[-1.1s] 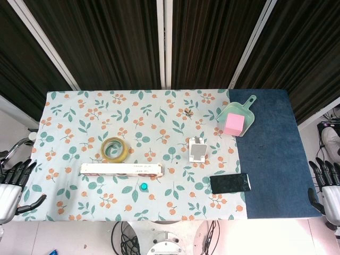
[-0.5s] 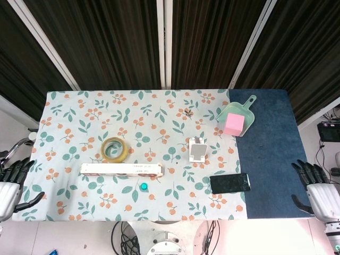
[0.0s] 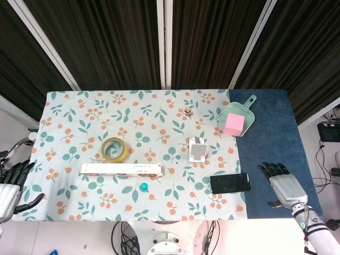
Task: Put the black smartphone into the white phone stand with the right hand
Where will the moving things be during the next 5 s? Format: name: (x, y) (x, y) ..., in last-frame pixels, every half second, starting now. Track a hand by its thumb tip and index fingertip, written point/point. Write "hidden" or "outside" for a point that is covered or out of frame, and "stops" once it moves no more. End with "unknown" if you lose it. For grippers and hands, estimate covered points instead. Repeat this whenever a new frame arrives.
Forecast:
black smartphone: (230, 183) (230, 183) (230, 183) (229, 183) (229, 182) (229, 180) (229, 179) (237, 163) (232, 147) (225, 150) (214, 147)
right robot hand: (268, 203)/(258, 166) (241, 199)/(231, 165) (235, 196)/(227, 164) (234, 193)/(226, 167) (233, 192)/(227, 171) (233, 190)/(227, 169) (233, 189)/(228, 168) (241, 174)/(235, 152) (239, 155)/(228, 136) (232, 155)/(210, 136) (224, 153)/(195, 136)

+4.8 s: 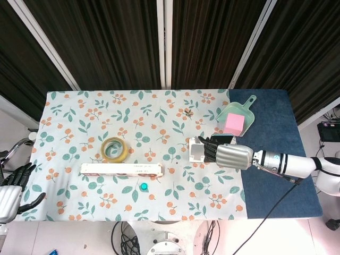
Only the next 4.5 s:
black smartphone: (218, 148) (208, 146) (204, 146) stops
left robot hand: (45, 194)/(36, 165) (41, 196)/(32, 167) (40, 196)/(31, 167) (39, 196)/(31, 167) (40, 196)/(31, 167) (39, 196)/(31, 168) (39, 196)/(30, 168) (38, 196)/(29, 167) (41, 197)/(33, 167) (44, 199)/(36, 168)
right robot hand: (227, 154)/(199, 137) (218, 151)/(189, 134) (214, 151)/(185, 134) (212, 152)/(183, 135) (211, 153)/(182, 136) (211, 153)/(183, 137) (212, 153)/(183, 136) (216, 150)/(192, 130) (264, 163)/(252, 136) (303, 193)/(307, 163)

